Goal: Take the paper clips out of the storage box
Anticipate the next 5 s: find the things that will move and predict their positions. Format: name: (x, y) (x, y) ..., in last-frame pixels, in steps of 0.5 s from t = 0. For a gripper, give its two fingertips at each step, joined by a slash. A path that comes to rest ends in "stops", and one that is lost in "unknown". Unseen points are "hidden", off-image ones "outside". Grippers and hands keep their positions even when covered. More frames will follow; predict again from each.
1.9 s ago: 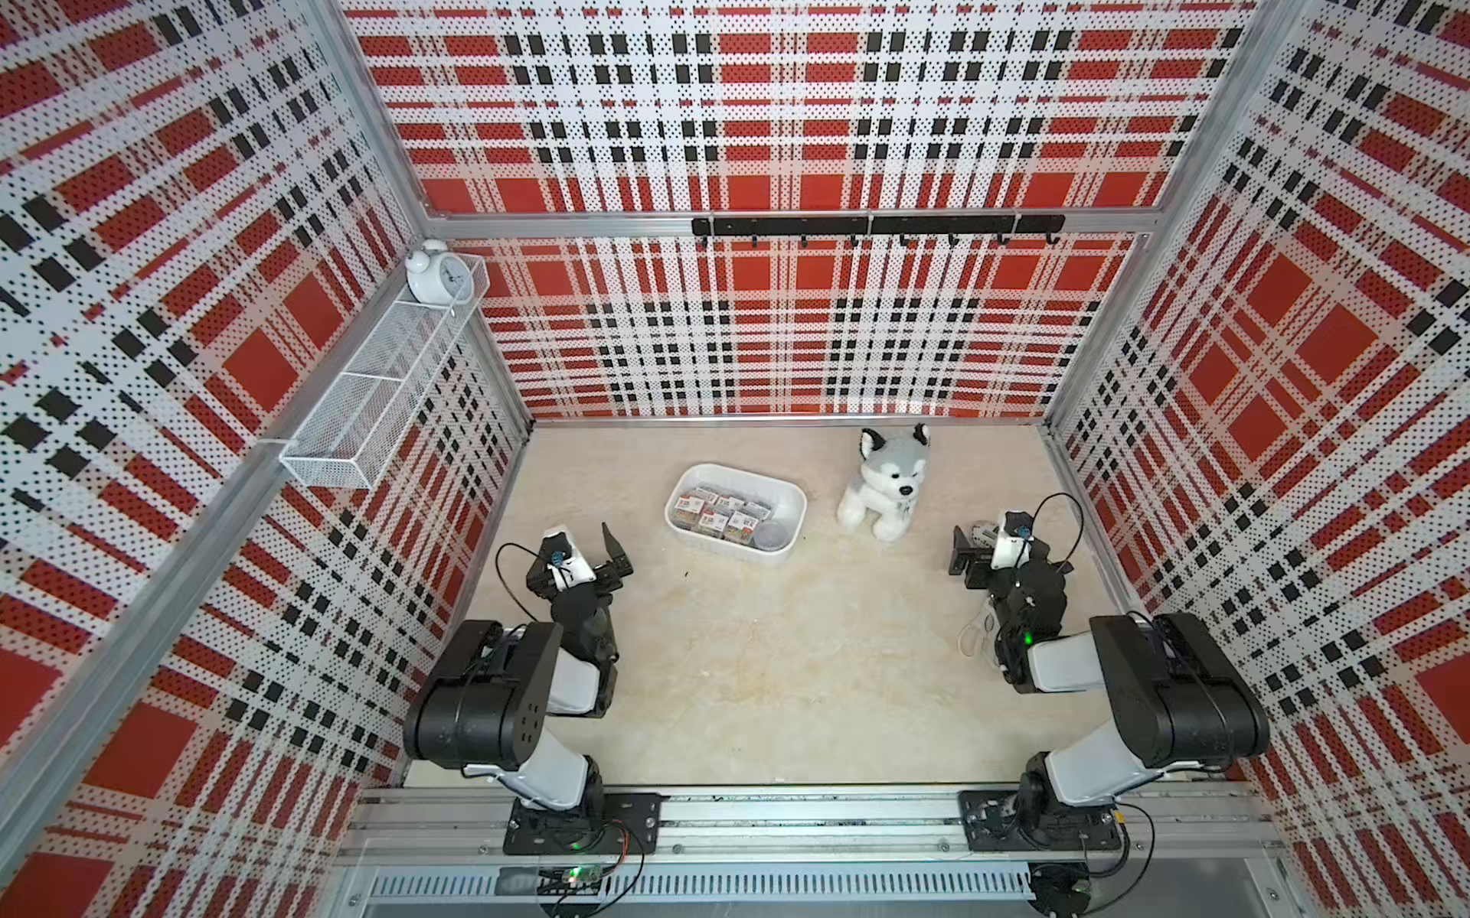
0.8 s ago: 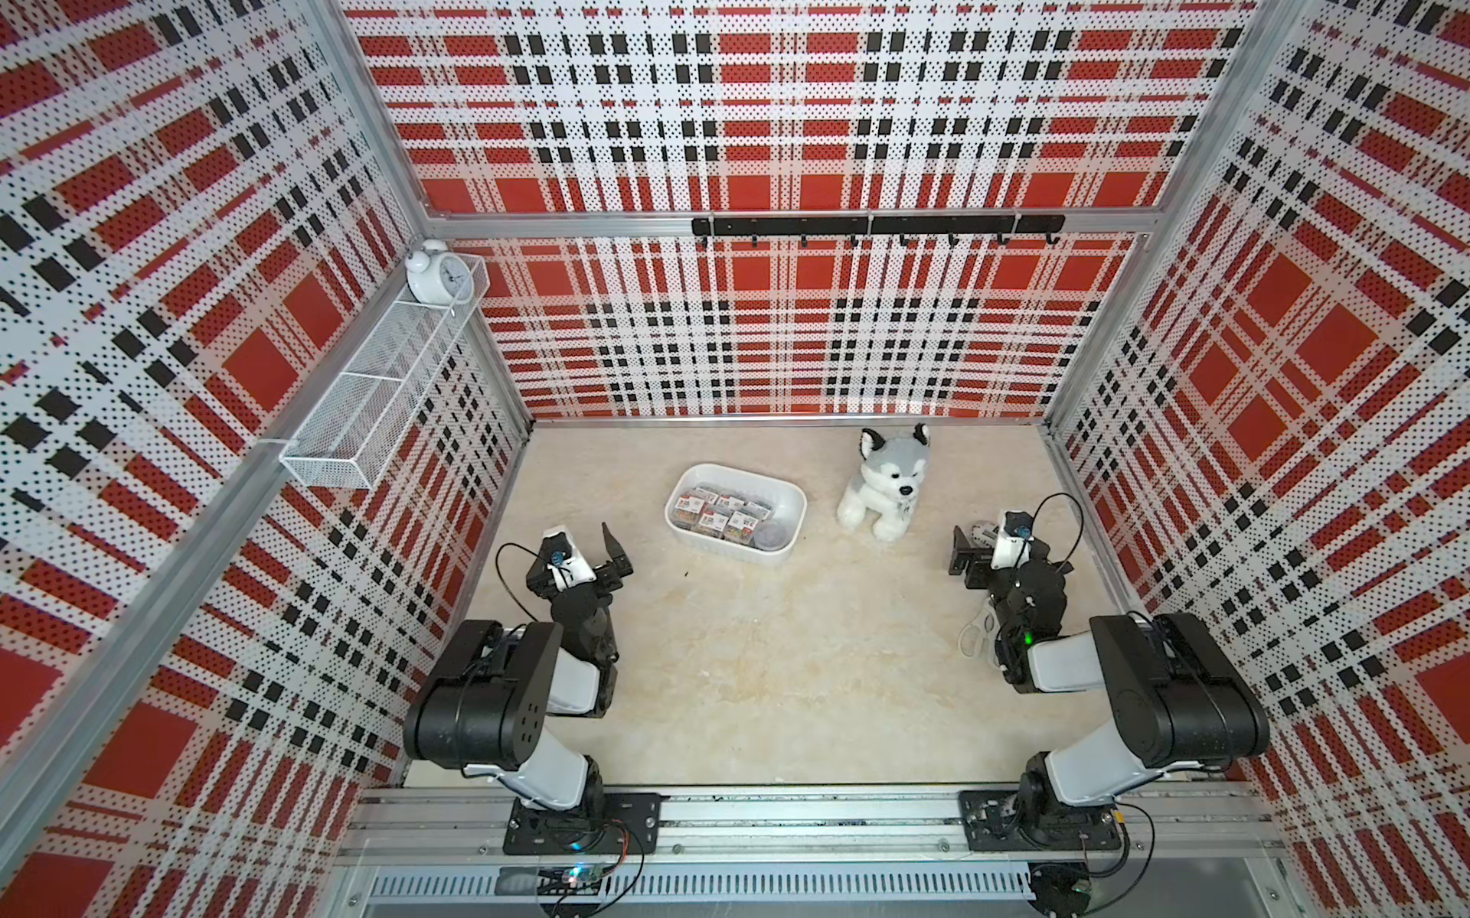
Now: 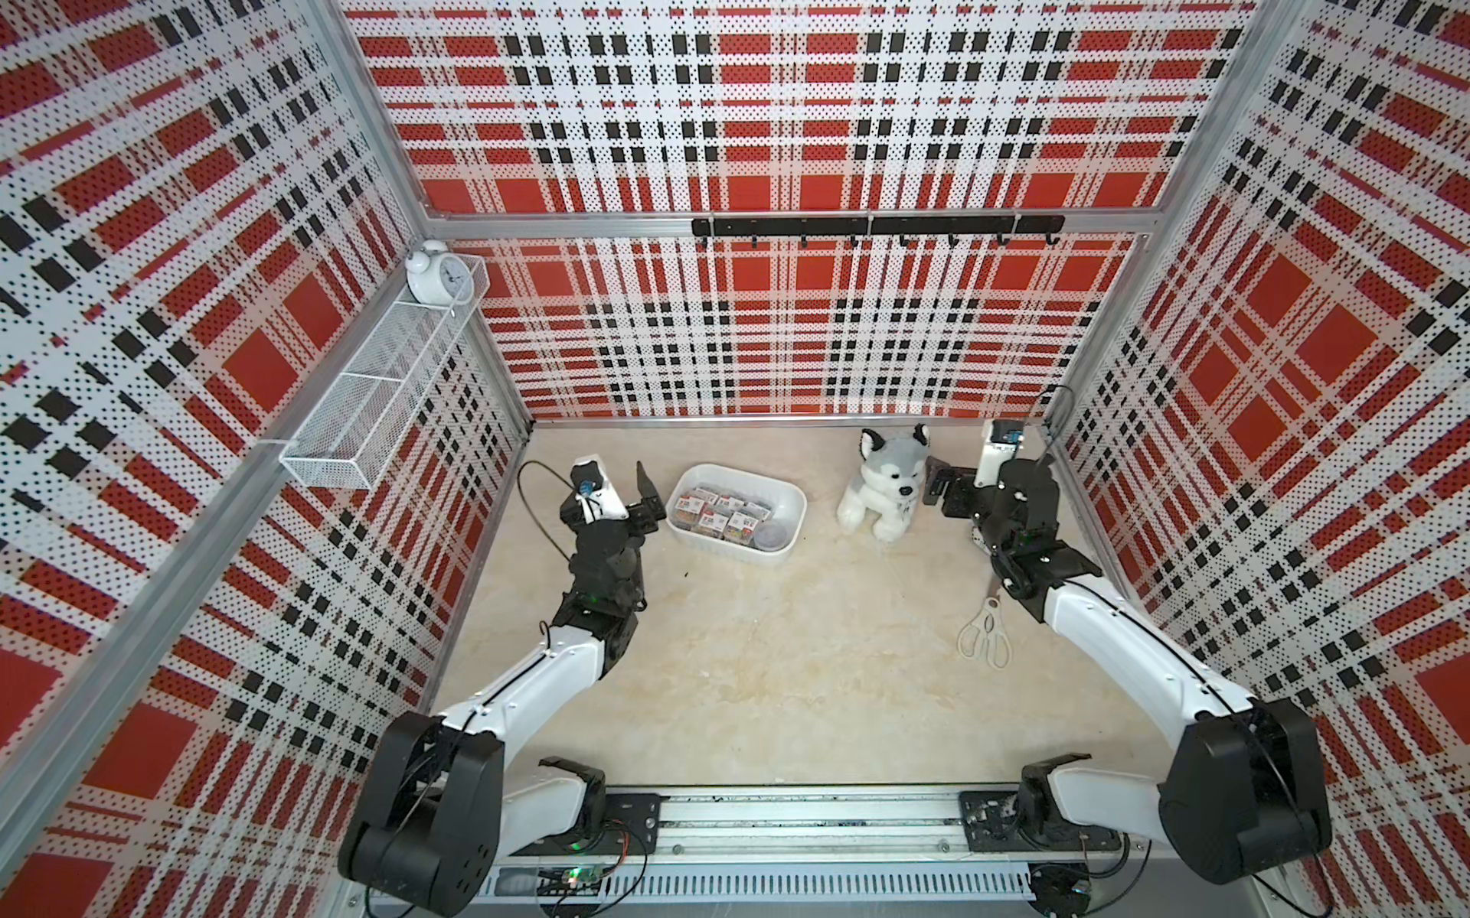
white storage box: (735, 512) (735, 512) (735, 512) (735, 512) (736, 512) (737, 512) (742, 503) (746, 542) (762, 563) (776, 576) (781, 576)
round clear paper clip tub: (772, 532) (772, 532) (772, 532) (772, 532) (773, 532) (774, 532) (783, 512) (790, 553) (807, 576) (822, 590) (827, 590)
square paper clip box: (753, 512) (753, 512) (753, 512) (753, 512) (755, 512) (756, 512) (758, 498) (763, 539) (778, 559) (792, 571) (795, 574)
robot's left gripper: (584, 479)/(638, 465) (615, 428)/(645, 421) (657, 465)/(677, 463) (673, 472)/(692, 473) (681, 478)/(692, 479) (680, 481)/(686, 481) (679, 485)/(683, 485) (683, 526)/(687, 526) (703, 563)/(707, 563) (707, 562)/(711, 562) (703, 563)/(727, 561)
robot's right gripper: (929, 460)/(986, 466) (907, 499)/(967, 509) (909, 505)/(970, 511) (906, 511)/(966, 514) (906, 513)/(966, 516) (915, 514)/(975, 518) (917, 505)/(978, 508) stops

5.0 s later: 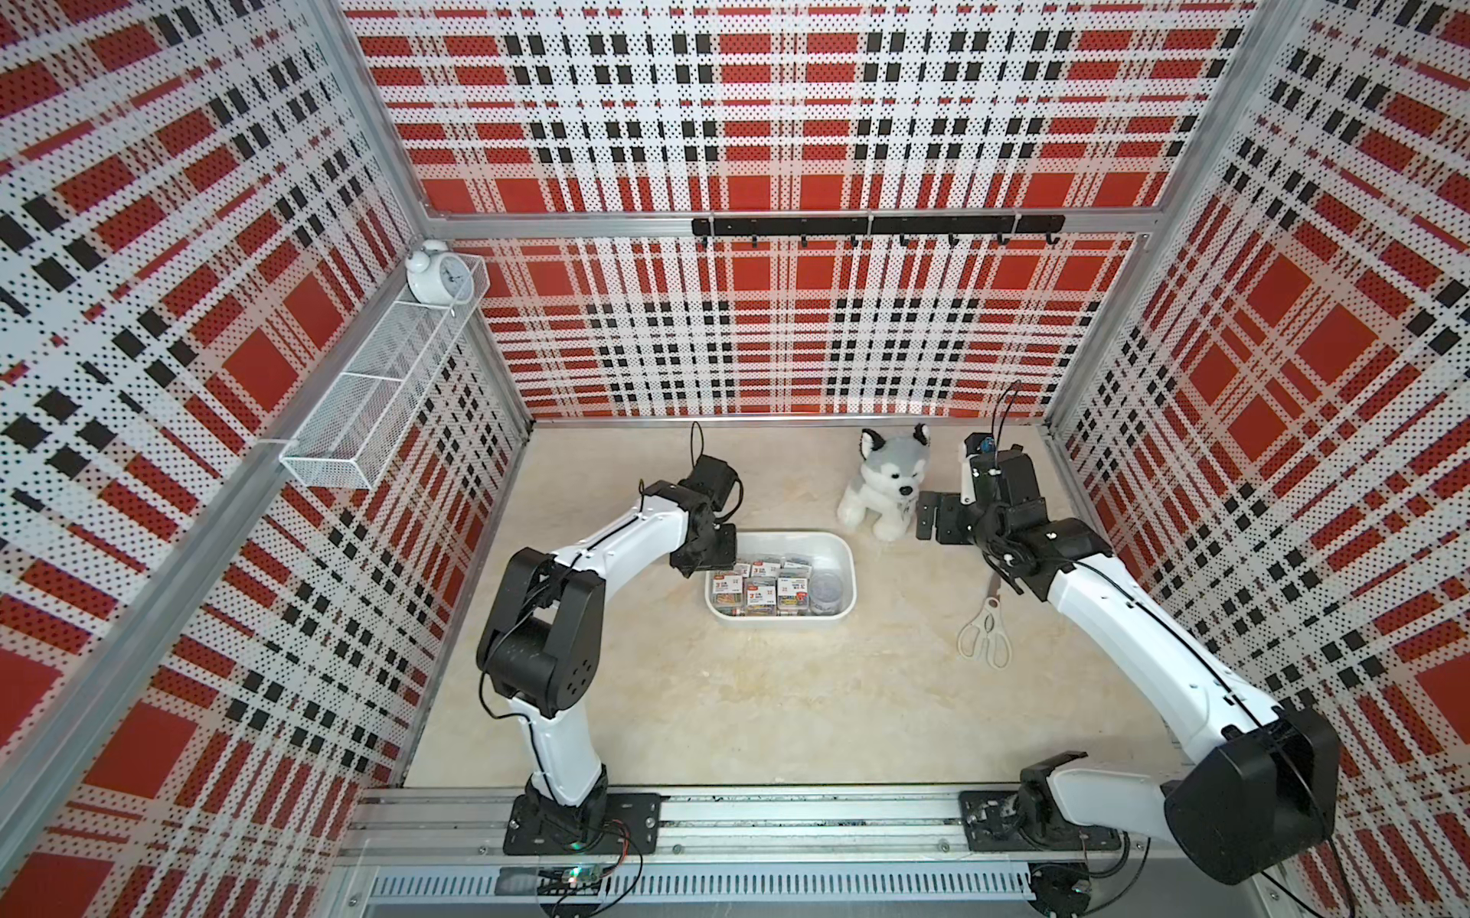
robot's left gripper: (703, 563)/(727, 561) (682, 507)/(723, 502) (650, 515)/(689, 505) (646, 518)/(685, 507) (641, 518)/(680, 506) (641, 519)/(681, 507) (640, 525)/(680, 514) stops
robot's right gripper: (919, 506)/(979, 507) (884, 500)/(944, 504) (819, 575)/(866, 575) (805, 588)/(855, 580) (811, 596)/(852, 571) (810, 592)/(845, 564) (812, 606)/(845, 580) (810, 606)/(841, 582) (816, 602)/(841, 581) (817, 580)/(844, 561) (810, 555)/(846, 544)

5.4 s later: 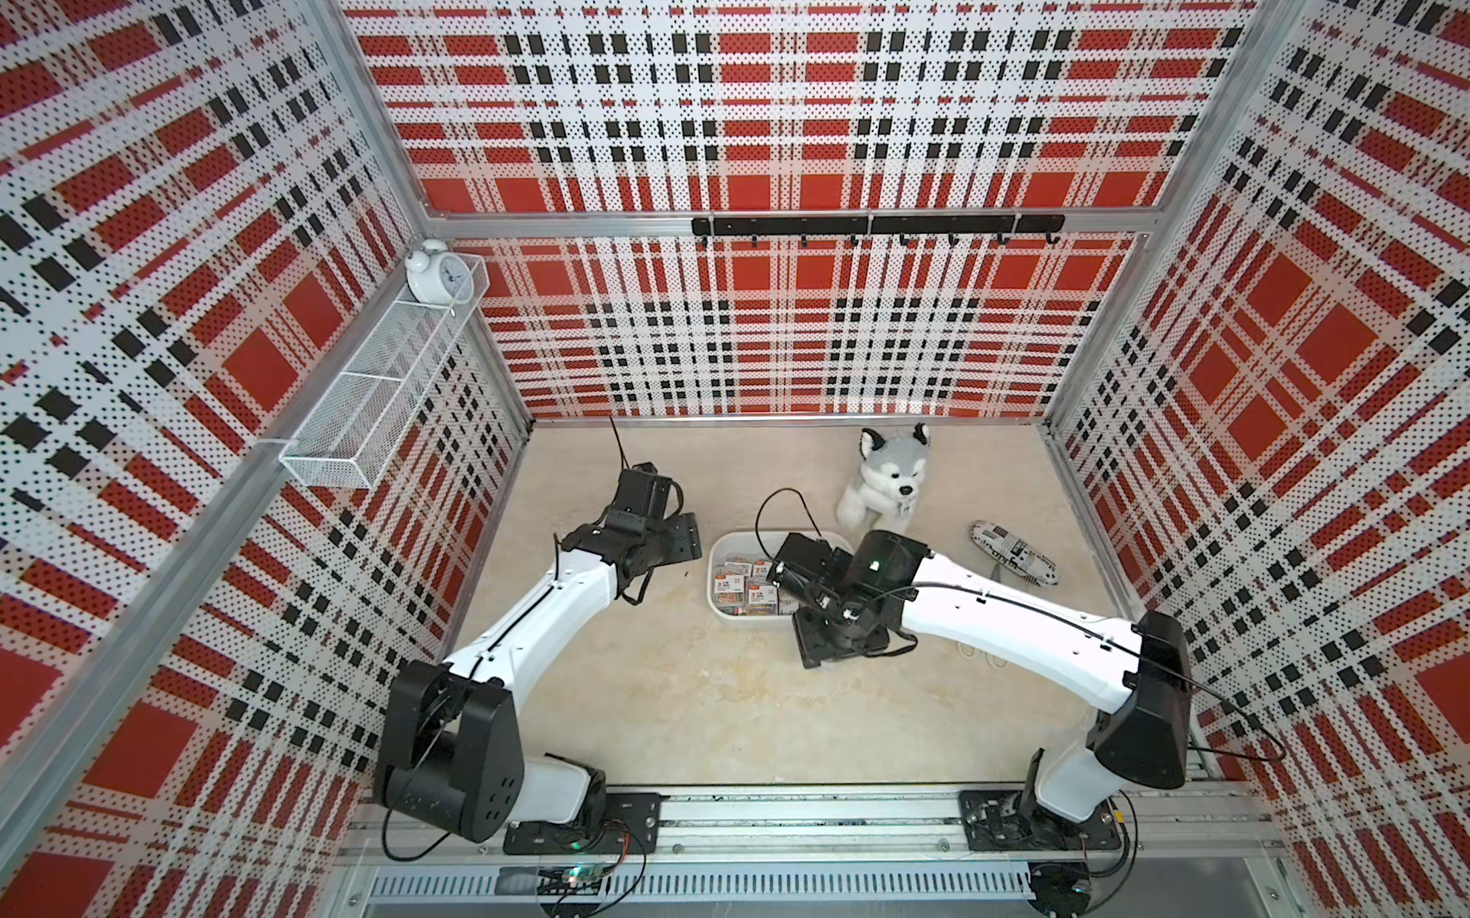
round clear paper clip tub: (836, 649) (855, 668) (865, 682) (866, 689) stops
robot's right gripper: (808, 650)/(850, 642) (845, 684)/(886, 680) (841, 678)/(880, 677) (845, 687)/(885, 688) (849, 692)/(888, 693) (855, 697)/(894, 698) (857, 687)/(899, 690) (844, 663)/(903, 667) (789, 572)/(847, 573) (770, 559)/(825, 559) (773, 567)/(821, 565)

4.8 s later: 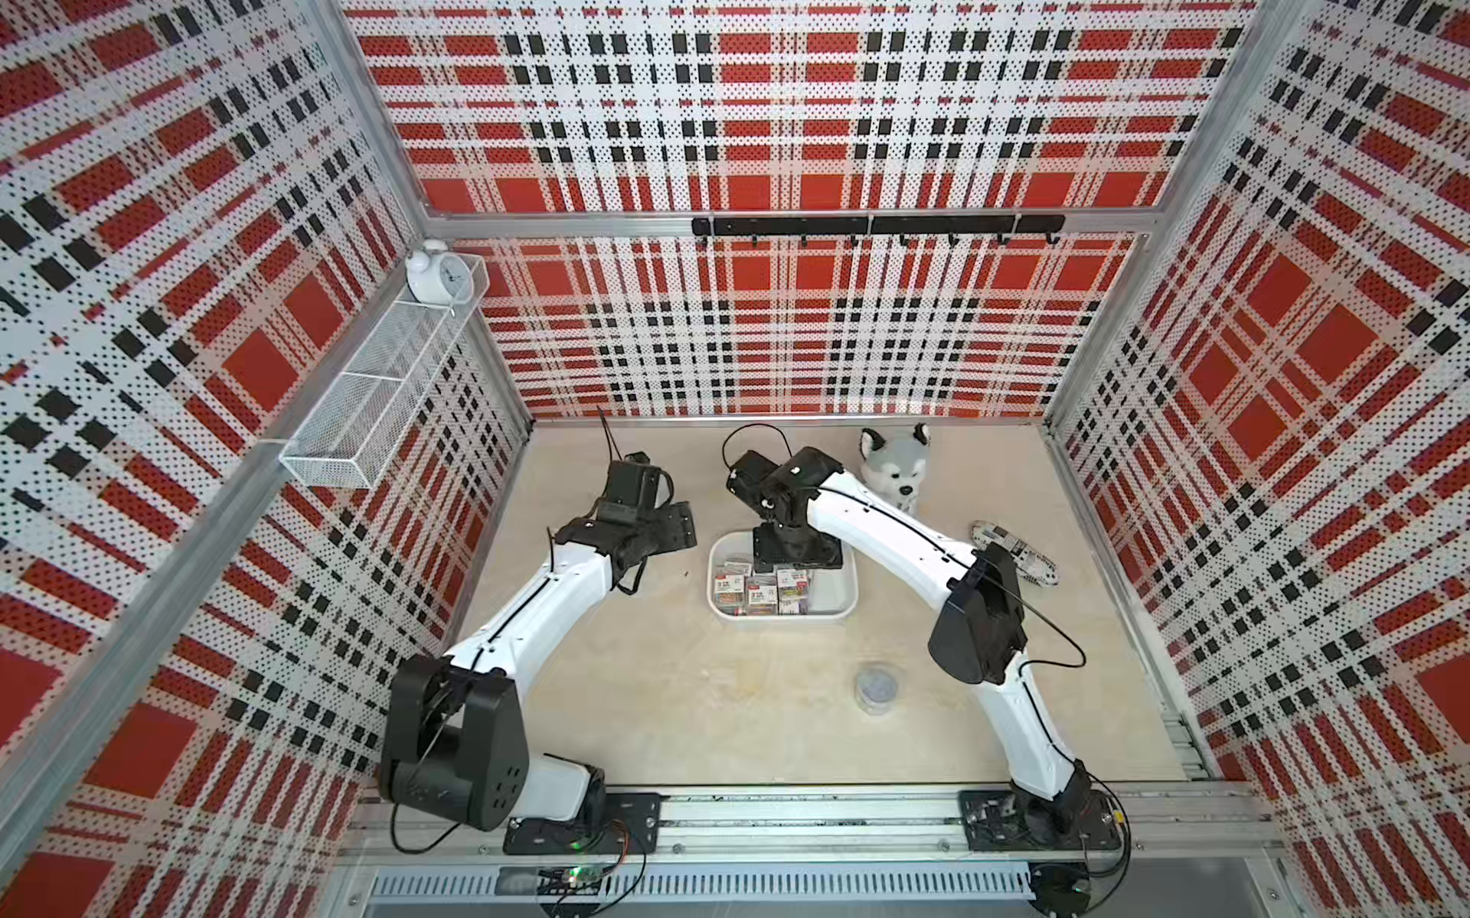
square paper clip box: (795, 574) (795, 574) (795, 574) (795, 574) (795, 575) (797, 579) (797, 580) (800, 573) (804, 560) (813, 581) (812, 653)
robot's right gripper: (772, 568)/(823, 566) (777, 563)/(821, 562) (769, 568)/(811, 566) (772, 573)/(809, 571) (778, 576)/(816, 574) (779, 577)/(814, 576) (782, 578)/(812, 577) (784, 566)/(814, 565) (789, 550)/(820, 550) (794, 568)/(828, 569) (797, 648)/(832, 647)

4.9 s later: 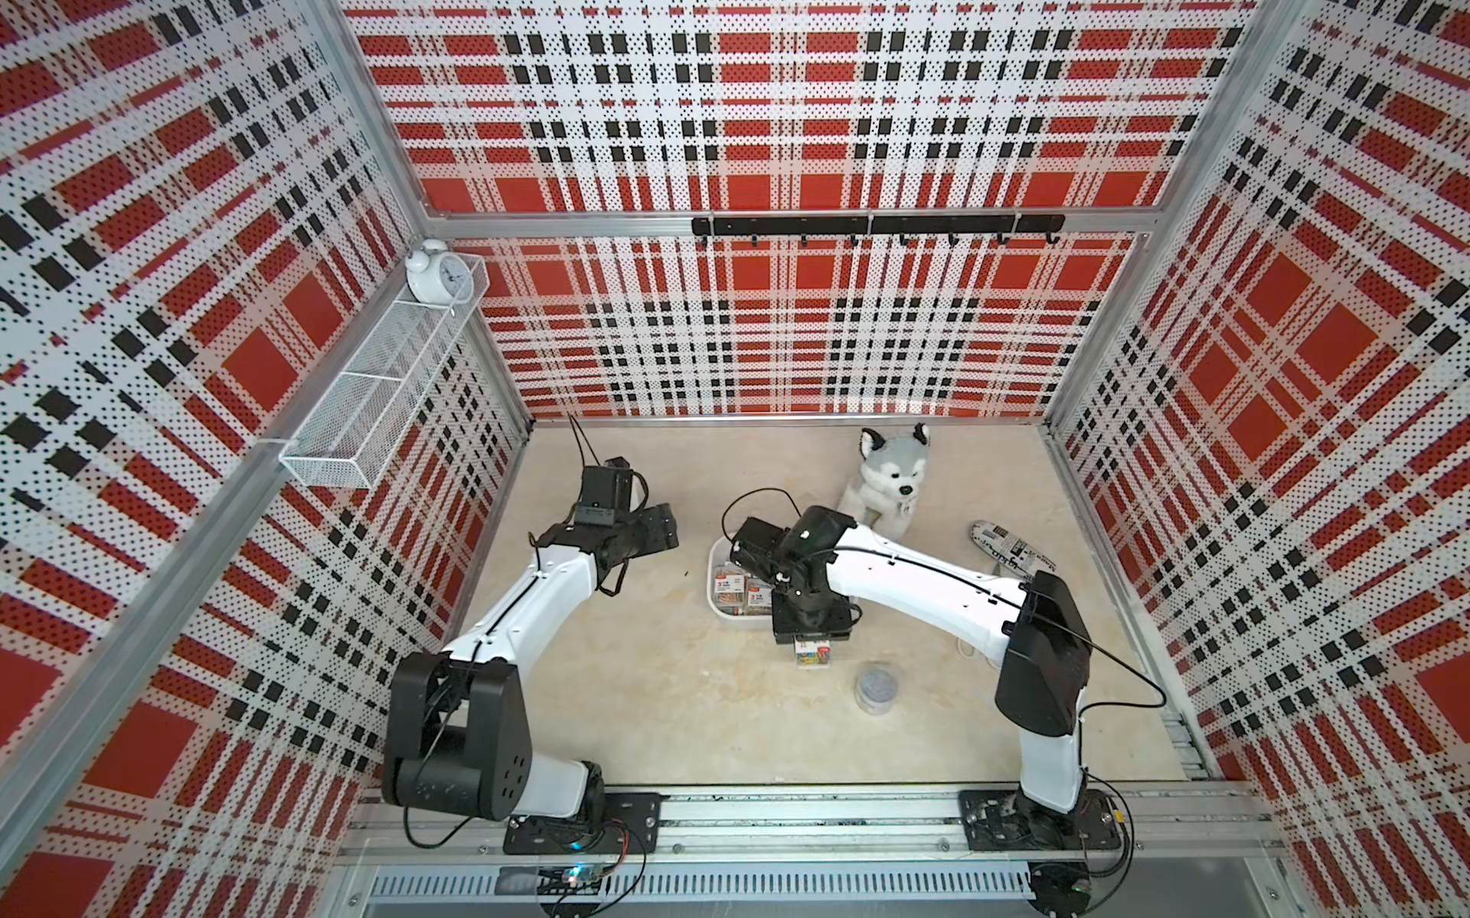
square paper clip box: (811, 647) (818, 677) (818, 688) stops
robot's right gripper: (794, 638)/(829, 636) (798, 668)/(833, 669) (799, 682)/(832, 683) (797, 690)/(830, 690) (792, 688)/(827, 687) (792, 689)/(828, 689) (792, 693)/(833, 692) (790, 692)/(838, 690) (789, 690)/(839, 686) (786, 647)/(836, 645) (772, 620)/(820, 616)

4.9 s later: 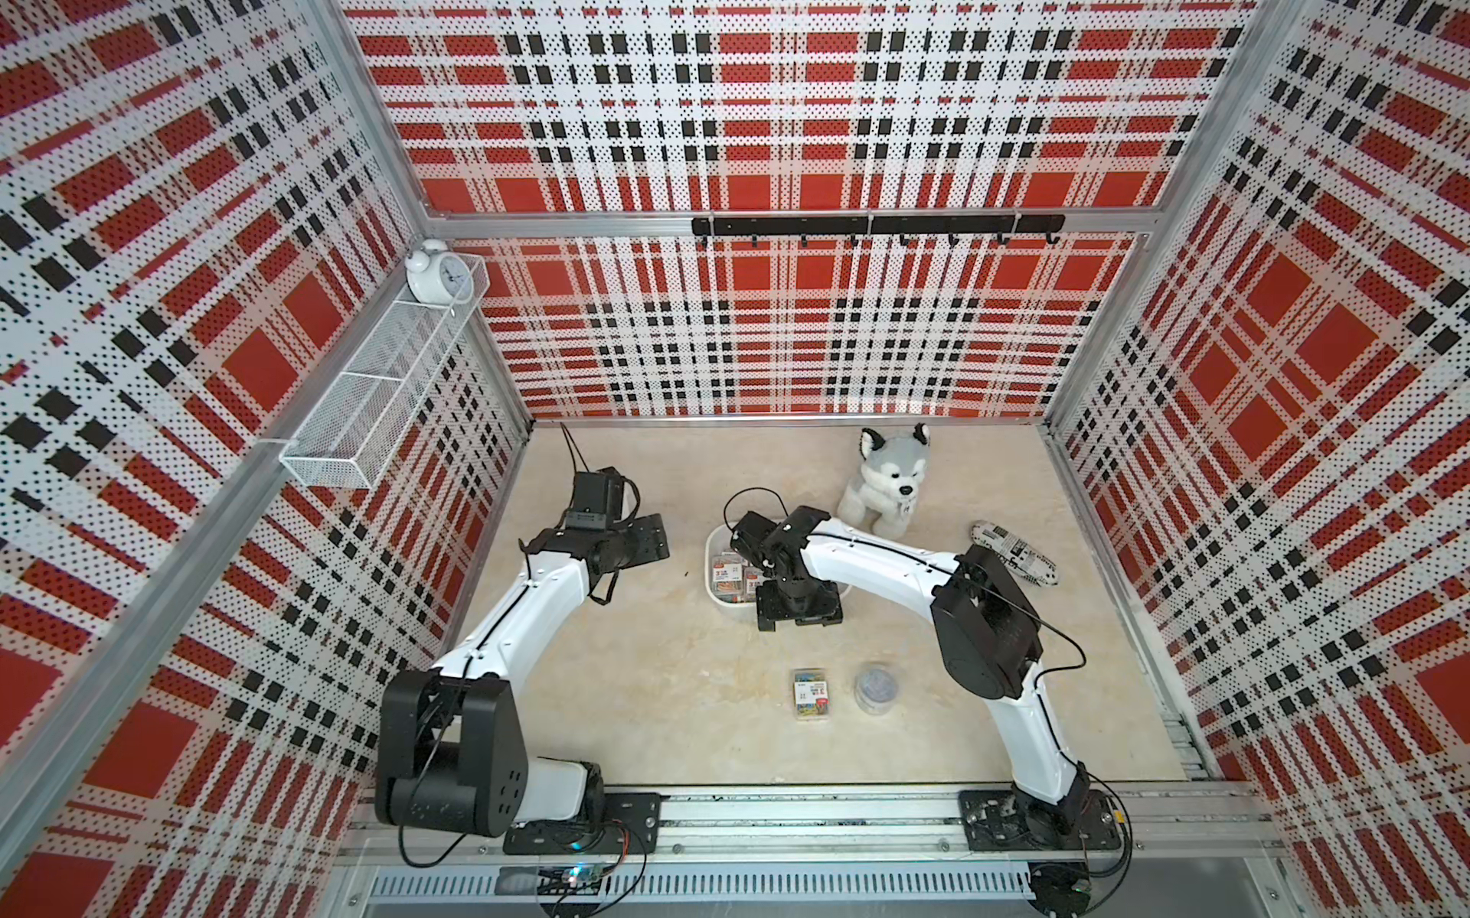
robot's left gripper: (621, 548)/(664, 537) (620, 548)/(662, 537) (622, 547)/(664, 536) (693, 494)/(734, 488) (762, 534)/(802, 526) (743, 555)/(787, 547) (734, 566)/(777, 560) (745, 566)/(786, 562) (753, 576)/(791, 574) (757, 571)/(790, 569) (761, 562)/(790, 561)
robot's right gripper: (775, 626)/(824, 622) (762, 604)/(809, 600) (769, 606)/(819, 604) (835, 489)/(888, 500) (895, 482)/(948, 490) (914, 481)/(967, 490) stops

